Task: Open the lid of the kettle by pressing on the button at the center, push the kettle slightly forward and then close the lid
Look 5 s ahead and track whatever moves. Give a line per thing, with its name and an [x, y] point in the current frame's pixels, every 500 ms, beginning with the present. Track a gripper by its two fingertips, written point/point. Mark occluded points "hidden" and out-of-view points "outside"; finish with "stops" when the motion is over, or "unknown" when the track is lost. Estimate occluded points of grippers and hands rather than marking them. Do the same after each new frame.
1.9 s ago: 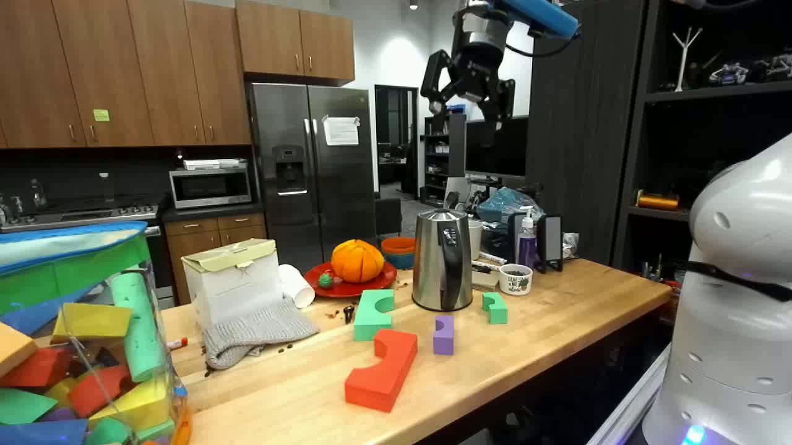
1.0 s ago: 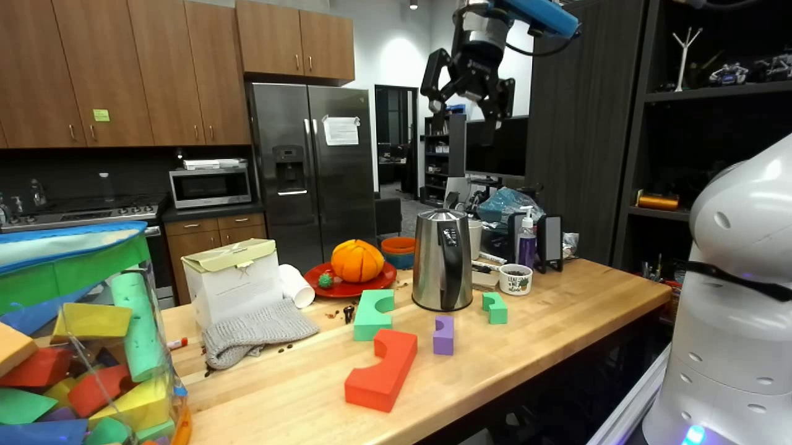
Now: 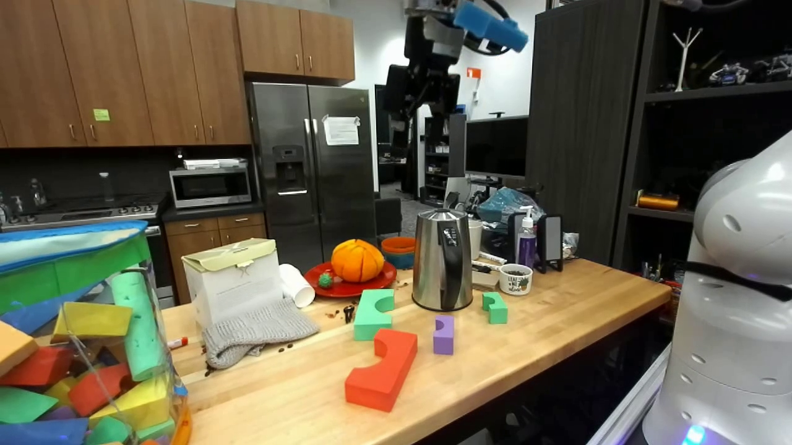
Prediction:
gripper: [432, 145]/[400, 150] [397, 156]/[372, 170] [395, 154]/[370, 168] [395, 131]/[382, 154] [410, 133]/[409, 158] [433, 157]/[437, 179] [438, 175]/[442, 198] [437, 176]/[437, 198] [437, 175]/[436, 198] [435, 184]/[435, 207] [434, 188]/[437, 209]

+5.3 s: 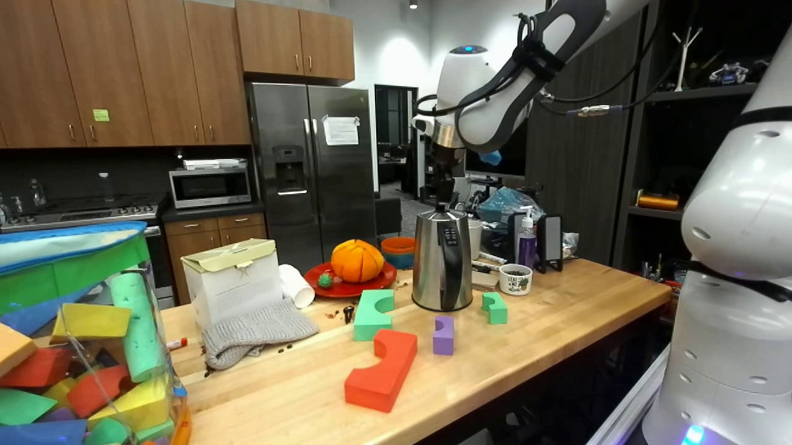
gripper: [435, 188]/[439, 209] [434, 189]/[440, 210] [435, 188]/[440, 208] [437, 169]/[442, 190] [430, 177]/[437, 197] [428, 186]/[435, 205] [429, 191]/[436, 209] stops

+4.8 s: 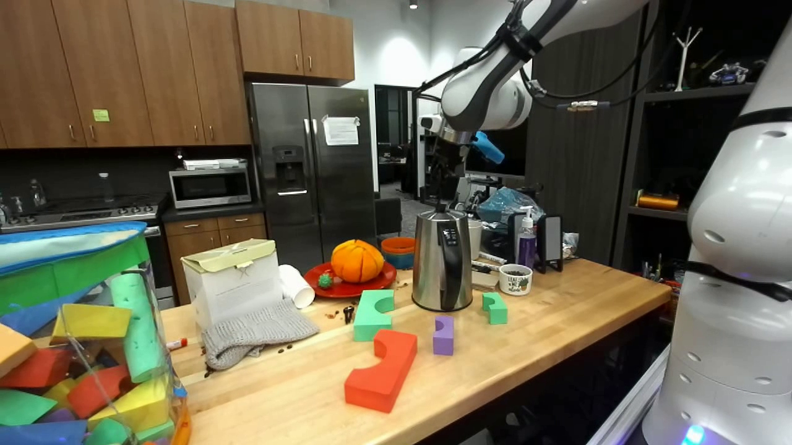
gripper: [432, 194]/[440, 211] [433, 195]/[440, 212] [433, 196]/[439, 212] [433, 186]/[439, 202] [432, 169]/[439, 187] [438, 161]/[446, 182] [447, 163]/[459, 187] [447, 158]/[461, 185] [442, 154]/[457, 182] [442, 167]/[461, 193] [451, 176]/[484, 195]

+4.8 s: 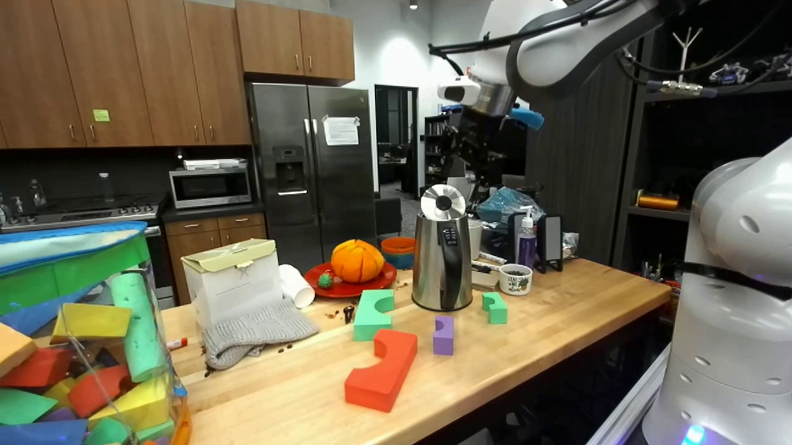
gripper: [445, 178]/[473, 200] [452, 189]/[488, 205] [438, 228]/[478, 242] [423, 231]/[461, 247] [408, 229]/[444, 247] [407, 226]/[441, 246] [406, 226]/[440, 246] [404, 226]/[438, 246] [400, 220]/[434, 241] [405, 220]/[440, 240] [409, 223]/[444, 241]

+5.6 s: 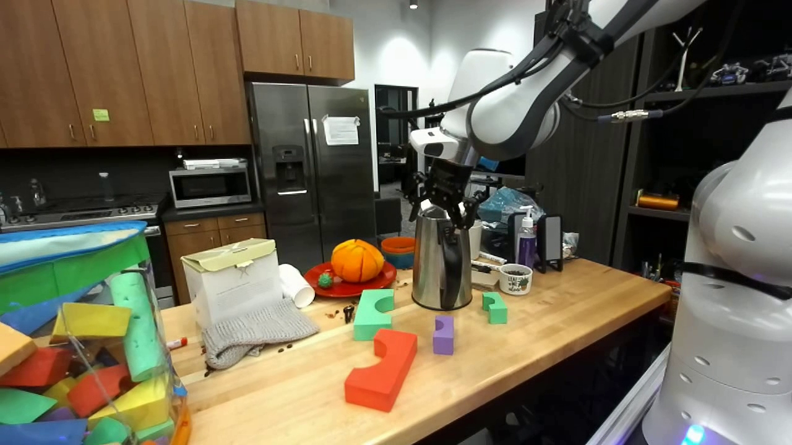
gripper: [413, 222]/[447, 241] [415, 222]/[449, 241] [416, 223]/[450, 242] [415, 223]/[449, 242] [415, 223]/[448, 242] [415, 223]/[448, 242] [409, 215]/[443, 235] [404, 203]/[439, 224] [409, 193]/[442, 215] [422, 175]/[449, 199] [427, 163]/[449, 190]

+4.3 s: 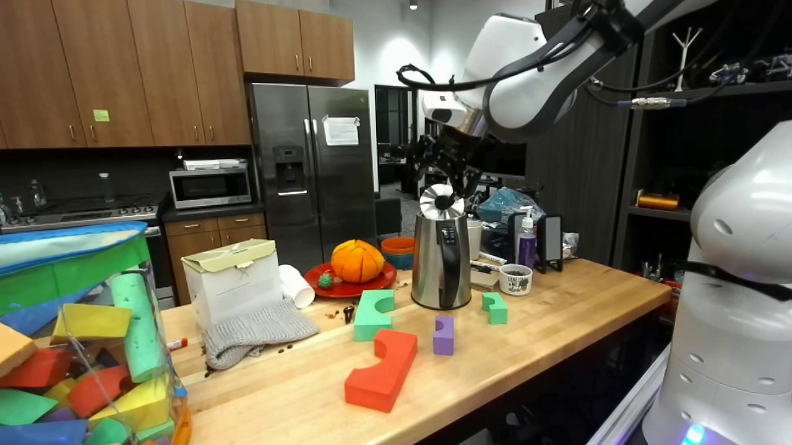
gripper: [418, 181]/[447, 205] [426, 167]/[449, 193] [429, 157]/[448, 185] [426, 163]/[445, 190] [425, 165]/[444, 192] [423, 163]/[441, 188] [412, 174]/[429, 196] [408, 176]/[423, 195] [410, 177]/[424, 196] [413, 180]/[427, 198] [412, 187]/[427, 203]

